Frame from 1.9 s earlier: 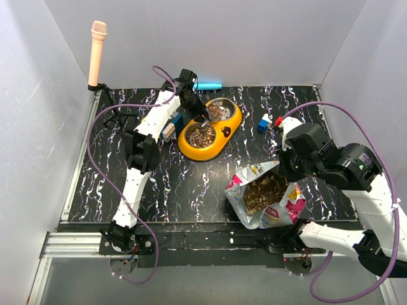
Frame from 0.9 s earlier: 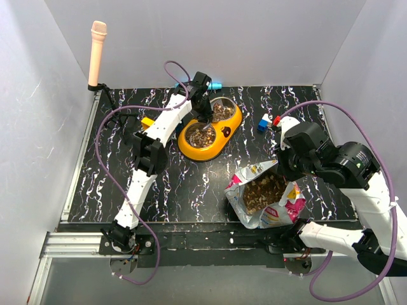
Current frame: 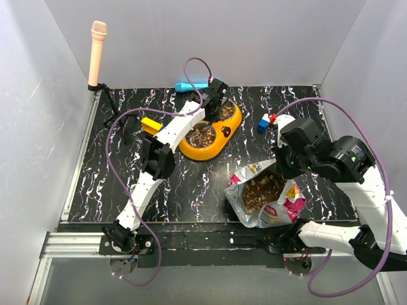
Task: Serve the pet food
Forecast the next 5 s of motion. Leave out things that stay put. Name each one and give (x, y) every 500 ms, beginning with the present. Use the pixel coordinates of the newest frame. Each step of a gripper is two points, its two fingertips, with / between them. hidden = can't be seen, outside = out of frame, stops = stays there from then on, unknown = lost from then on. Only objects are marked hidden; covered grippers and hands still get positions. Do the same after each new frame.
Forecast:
printed pet food bag: (265, 194) (264, 194) (264, 194) (264, 194) (264, 194) (263, 191) (263, 188) (263, 183) (263, 178) stops
metal scoop: (215, 111) (215, 110) (221, 109) (220, 108) (207, 98) (197, 112) (189, 133) (178, 158) (167, 181) (169, 183) (169, 187)
robot's left gripper: (209, 121)/(212, 121) (207, 118)/(210, 118) (210, 115)/(213, 116) (210, 113)/(213, 114) (201, 108)/(204, 108) (194, 119)/(197, 117) (184, 140)/(186, 137) (170, 184)/(172, 181) (167, 195)/(168, 192) (165, 201)/(171, 192) (162, 182)/(177, 164)
robot's right gripper: (278, 169)/(278, 169) (277, 170)/(277, 170) (277, 170)/(277, 170) (277, 170)/(277, 170) (276, 170)/(276, 170) (274, 168)/(274, 168) (274, 163)/(274, 163) (280, 151)/(280, 151) (280, 151)/(280, 151) (278, 152)/(278, 152) (274, 154)/(274, 154)

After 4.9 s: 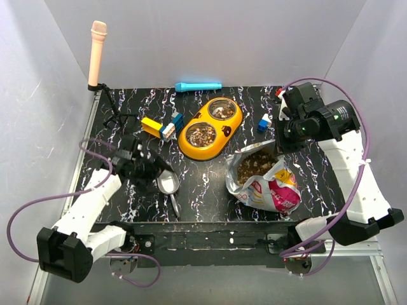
printed pet food bag: (263, 179) (261, 180) (261, 181) (247, 187) (233, 192) (232, 191) (228, 189) (226, 185) (224, 183) (225, 191) (225, 190)
robot's left gripper: (160, 190)/(175, 172) (216, 168)/(236, 162) (234, 167)/(245, 168) (225, 158)/(227, 158) (217, 156)/(219, 155) (211, 151)/(212, 151) (206, 148)/(207, 148) (207, 143)/(208, 142) (197, 137)/(200, 135) (174, 135)/(190, 111) (182, 171)/(194, 144)
robot's right gripper: (275, 153)/(275, 153) (270, 155)/(270, 155) (272, 156)/(272, 156) (254, 170)/(254, 170) (225, 168)/(242, 163) (227, 181)/(247, 179) (236, 185)/(248, 185) (240, 189)/(254, 187) (251, 179)/(251, 179) (254, 180)/(254, 180) (254, 179)/(254, 179)

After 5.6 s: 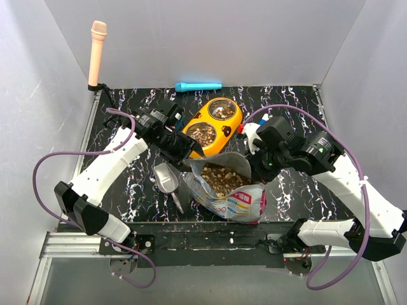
printed pet food bag: (226, 188) (228, 186) (226, 182) (222, 176) (218, 174) (216, 172) (216, 173) (216, 173) (217, 175) (219, 177) (218, 180)
robot's left gripper: (198, 171)/(205, 160) (204, 159)/(204, 158) (203, 149)/(204, 148) (195, 137)/(196, 135) (189, 138)/(189, 136) (187, 136)/(188, 134) (189, 136)/(189, 134) (188, 136)/(189, 134) (179, 144)/(183, 125) (198, 163)/(204, 144) (199, 160)/(199, 159)
robot's right gripper: (253, 177)/(253, 177) (242, 180)/(256, 163) (243, 184)/(256, 168) (254, 175)/(254, 175) (237, 177)/(252, 162) (209, 156)/(226, 137) (191, 142)/(206, 125) (203, 144)/(208, 139) (210, 151)/(210, 151) (212, 152)/(212, 152) (213, 167)/(226, 149)

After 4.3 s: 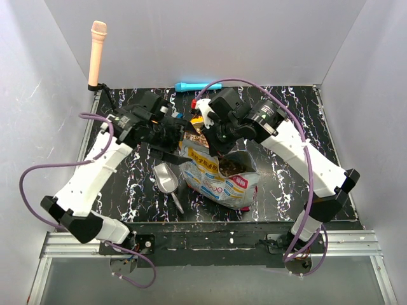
robot's left gripper: (191, 158)/(197, 135) (200, 158)/(201, 157) (198, 158)/(198, 157) (196, 155)/(197, 154) (193, 149)/(193, 148) stops
robot's right gripper: (212, 153)/(212, 153) (208, 158)/(214, 151) (209, 178)/(220, 156) (214, 170)/(223, 150) (225, 160)/(225, 160) (229, 162)/(231, 158) (237, 161)/(238, 160) (241, 161)/(244, 158) (246, 162)/(246, 162) (248, 167)/(249, 166) (255, 168)/(255, 168)

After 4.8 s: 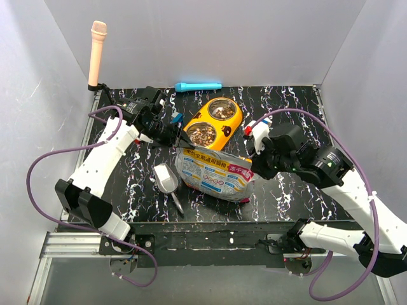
robot's left gripper: (192, 147)/(193, 146) (190, 146)/(190, 145) (188, 145)/(189, 144) (188, 146)/(189, 141) (204, 156)/(206, 148) (205, 155)/(205, 154) (205, 155)/(205, 153) (204, 155)/(204, 154) (202, 153)/(202, 151) (205, 151)/(206, 150) (207, 150)/(207, 149)
robot's right gripper: (254, 168)/(255, 167) (246, 168)/(255, 159) (211, 156)/(218, 145) (214, 154)/(214, 154) (214, 156)/(214, 156) (221, 157)/(223, 152) (217, 157)/(217, 156) (221, 160)/(221, 160) (223, 158)/(223, 158) (229, 159)/(229, 159) (232, 159)/(232, 159)

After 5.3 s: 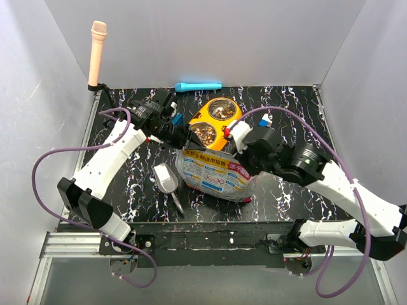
robot's left gripper: (202, 149)/(203, 148) (198, 149)/(199, 147) (213, 163)/(218, 150) (213, 169)/(218, 153) (183, 155)/(187, 135) (184, 153)/(186, 143) (184, 147)/(184, 146) stops
robot's right gripper: (242, 162)/(246, 158) (247, 162)/(252, 156) (240, 159)/(240, 159) (246, 158)/(246, 158) (247, 161)/(247, 161) (247, 161)/(247, 161) (200, 155)/(205, 144) (185, 153)/(188, 146) (191, 149)/(191, 149) (203, 165)/(210, 152) (203, 170)/(214, 154)

